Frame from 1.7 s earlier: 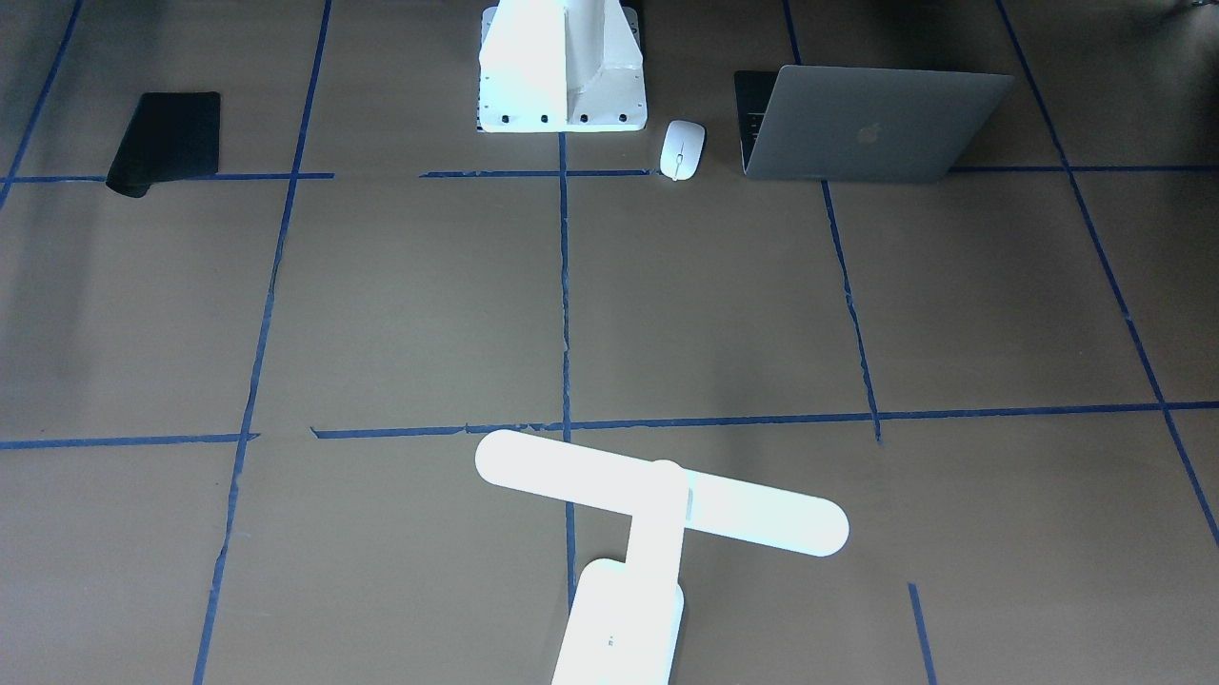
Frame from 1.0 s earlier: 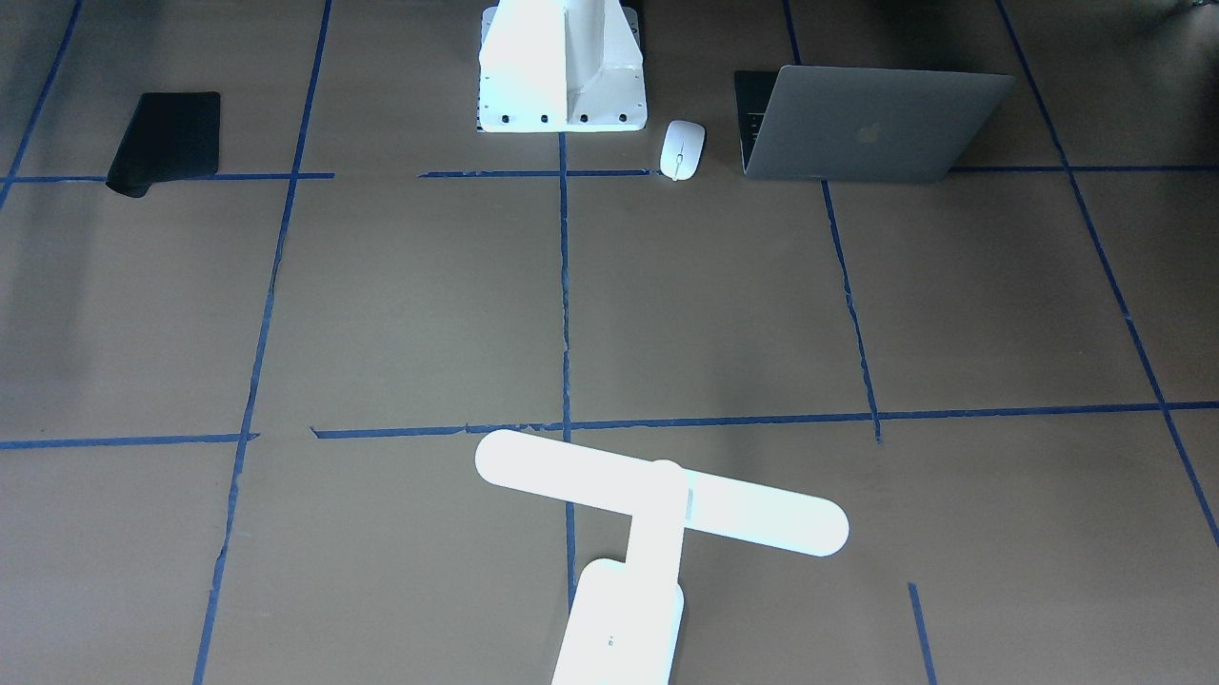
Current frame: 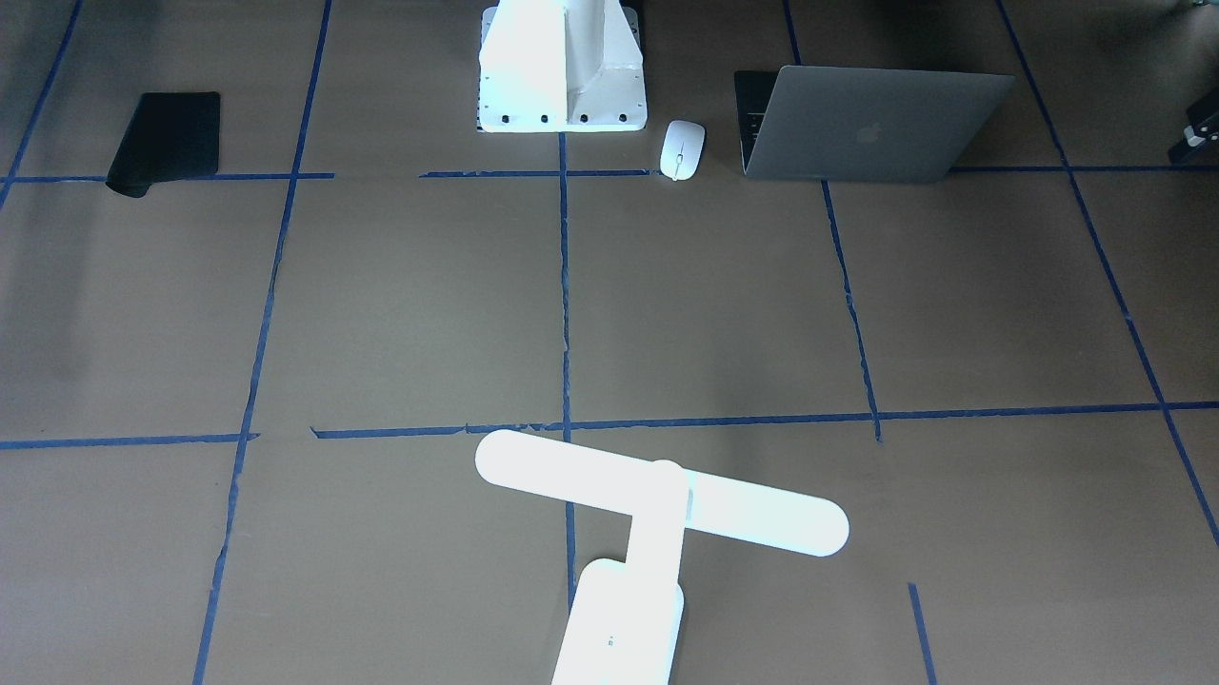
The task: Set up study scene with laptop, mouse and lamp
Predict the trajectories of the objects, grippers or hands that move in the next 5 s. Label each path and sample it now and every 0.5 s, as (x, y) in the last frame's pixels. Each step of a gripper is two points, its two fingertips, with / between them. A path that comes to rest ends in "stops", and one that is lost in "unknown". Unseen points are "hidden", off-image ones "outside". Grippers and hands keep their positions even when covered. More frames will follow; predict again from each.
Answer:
grey laptop: (865, 124) (865, 124) (865, 124) (865, 124) (865, 124) (865, 124) (865, 124) (866, 122) (874, 119) (882, 131) (851, 200)
robot's left gripper: outside/(1176, 161) (1101, 123)/(1038, 120) (1001, 70)/(953, 94) (950, 41)/(921, 84) (919, 44)/(903, 93) (916, 49)/(908, 99) (906, 60)/(900, 104) (899, 71)/(895, 102) (892, 87)/(892, 89) (909, 101)/(909, 104) (908, 161)/(908, 163)

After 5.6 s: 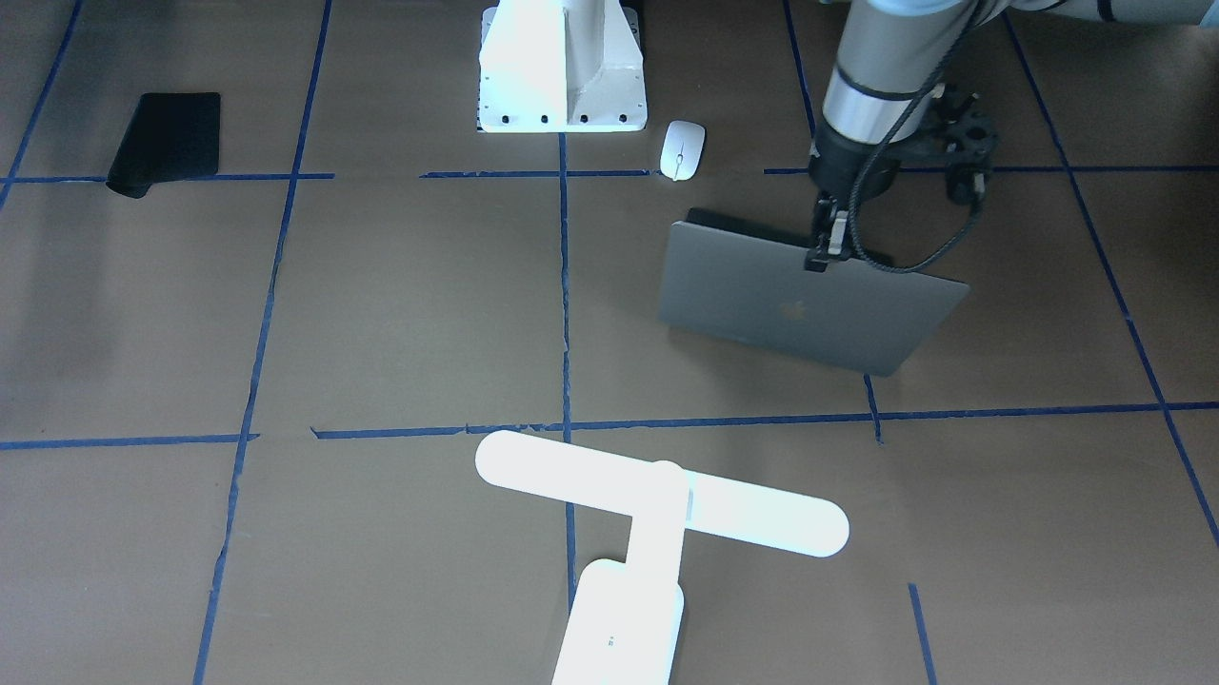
grey laptop: (806, 293) (723, 303) (641, 314) (615, 342) (592, 371) (590, 381) stops
robot's left gripper: (817, 263)/(817, 266) (717, 291)/(717, 295) (616, 317)/(616, 321) (589, 362)/(589, 365) (602, 386)/(603, 389) (590, 397)/(591, 411) (579, 336)/(572, 408) (595, 251)/(571, 314) (638, 187)/(604, 232) (649, 159)/(605, 192) (667, 130)/(617, 153)
robot's right gripper: outside outside outside outside outside outside outside outside (47, 163)/outside (102, 162)/(47, 163) (145, 172)/(92, 169)

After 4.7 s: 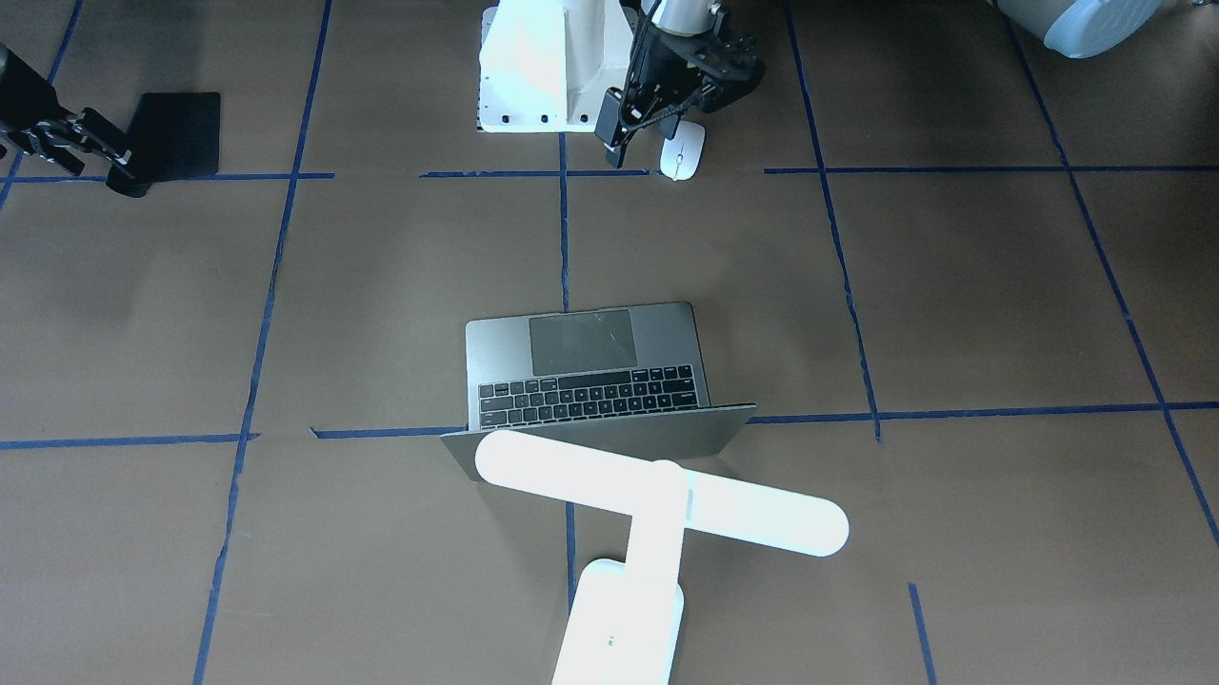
black mouse pad: (168, 141) (170, 139) (173, 138) (194, 153) (261, 207) (319, 266) (350, 341) (375, 400) stops
robot's left gripper: (661, 143)/(613, 169) (667, 124)/(617, 146) (667, 115)/(616, 135) (667, 114)/(617, 133) (677, 112)/(627, 132) (705, 122)/(652, 140) (728, 123)/(674, 142) (747, 125)/(687, 133) (725, 136)/(665, 128) (706, 167)/(651, 151) (710, 167)/(656, 149)
robot's right gripper: (131, 171)/(77, 169) (148, 172)/(96, 168) (146, 173)/(102, 169) (134, 177)/(127, 177) (189, 222)/(189, 222) (278, 303)/(277, 303) (316, 413)/(315, 413) (322, 449)/(301, 442) (276, 466)/(220, 448) (217, 461)/(158, 446) (210, 460)/(151, 445)

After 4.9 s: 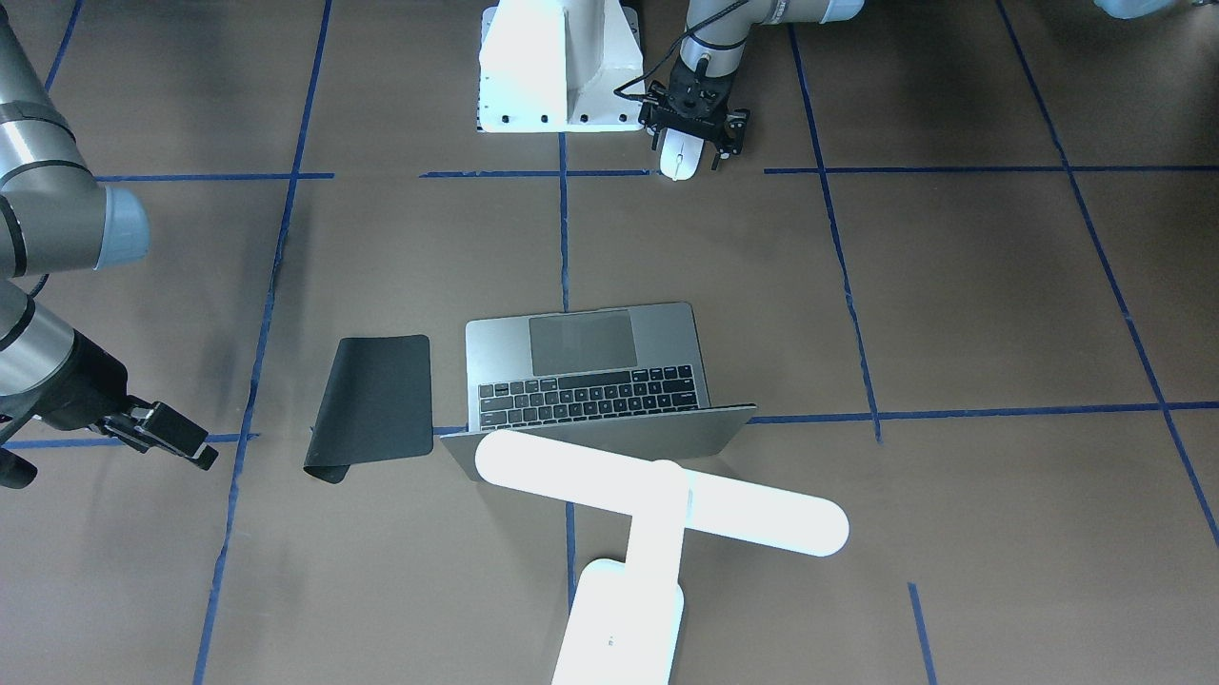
white computer mouse: (682, 150) (682, 150) (682, 150) (681, 149) (676, 147) (657, 150) (598, 173) (519, 223) (424, 295) (397, 331) (380, 361)
robot's left gripper: (711, 168)/(657, 150) (705, 164)/(652, 146) (706, 159)/(653, 141) (709, 160)/(658, 143) (699, 159)/(665, 147) (668, 157)/(633, 143) (602, 188)/(563, 174) (521, 244)/(478, 233) (432, 315)/(386, 309) (396, 353)/(348, 350) (396, 377)/(349, 376)
robot's right gripper: (210, 460)/(151, 445) (212, 460)/(153, 445) (216, 462)/(157, 446) (218, 460)/(159, 445) (219, 457)/(161, 442) (211, 450)/(151, 433) (187, 450)/(128, 432) (162, 452)/(103, 434) stops

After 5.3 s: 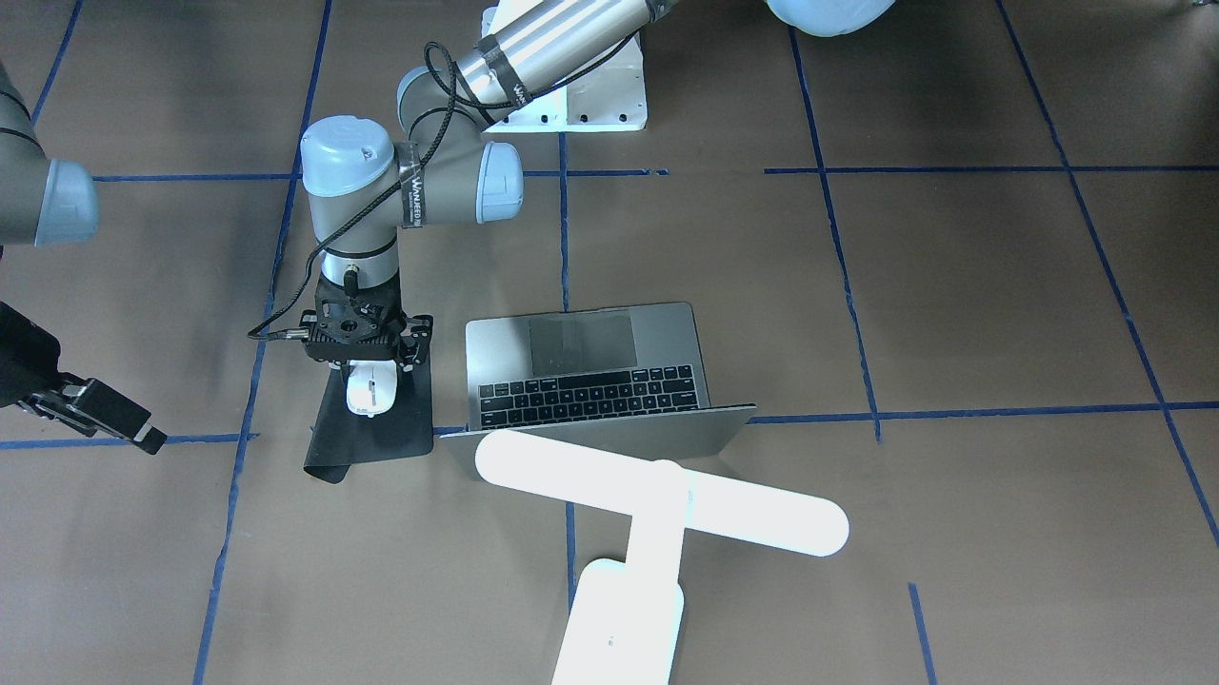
robot's left gripper: (397, 382)/(350, 381) (404, 382)/(336, 380) (394, 382)/(318, 378) (406, 361)/(327, 352) (521, 317)/(445, 305) (663, 304)/(591, 289) (836, 326)/(766, 306) (1032, 324)/(959, 298) outside/(1173, 262) outside outside
robot's right gripper: (159, 444)/(99, 429) (165, 430)/(106, 415) (166, 421)/(108, 408) (88, 441)/(25, 429) outside outside outside outside outside outside outside

